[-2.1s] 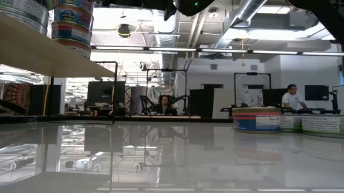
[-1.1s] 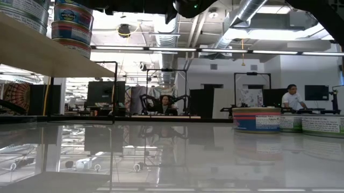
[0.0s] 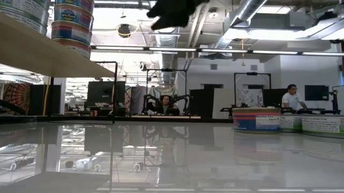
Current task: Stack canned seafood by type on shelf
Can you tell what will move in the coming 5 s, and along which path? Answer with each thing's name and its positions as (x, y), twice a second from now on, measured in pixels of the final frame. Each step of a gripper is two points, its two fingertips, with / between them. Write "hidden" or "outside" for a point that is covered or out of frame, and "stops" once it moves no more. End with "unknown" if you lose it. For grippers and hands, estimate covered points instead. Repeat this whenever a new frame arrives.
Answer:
pink and blue seafood can: (256, 120) (256, 120) (256, 120) (256, 120) (256, 120) (256, 120) (256, 120) (254, 118) (247, 114) (241, 110) (240, 109)
robot's right gripper: (148, 13)/(151, 25) (161, 16)/(167, 31) outside/(164, 7) outside/(168, 9) (185, 16)/(191, 30) (253, 68)/(244, 67) (272, 115)/(261, 102) (265, 113)/(262, 109) (261, 114)/(260, 113) (263, 120)/(262, 119) (261, 106)/(260, 105)

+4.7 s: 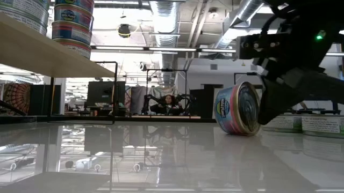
pink and blue seafood can: (238, 109) (242, 109) (245, 109) (245, 109) (244, 109) (244, 109) (244, 109) (239, 105) (216, 82) (180, 27) hidden
robot's right gripper: (260, 120)/(259, 118) (257, 90)/(252, 88) (245, 64)/(227, 61) (242, 72)/(224, 75) (258, 81)/(222, 84) (255, 95)/(228, 97) (249, 95)/(230, 96) (244, 94)/(227, 95) (216, 69)/(205, 73) (182, 15)/(176, 31) outside

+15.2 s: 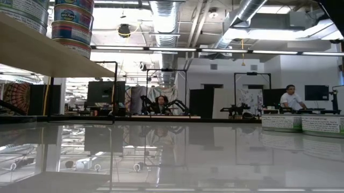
robot's right gripper: outside outside outside outside outside outside outside outside outside (233, 11)/(231, 18) (282, 77)/(279, 75)

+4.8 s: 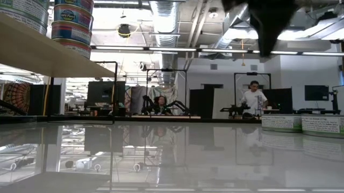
green seafood can: (282, 123) (282, 123) (282, 123) (283, 123) (282, 123) (268, 123) (261, 123) (260, 124) stops
robot's right gripper: (265, 55)/(260, 55) (294, 106)/(294, 99) (279, 112)/(282, 105) (282, 123)/(282, 114) (284, 121)/(284, 118) (269, 123)/(269, 120) (265, 119)/(264, 117) (267, 119)/(265, 116) (250, 106)/(249, 103) (253, 104)/(251, 102) (255, 98)/(254, 100)

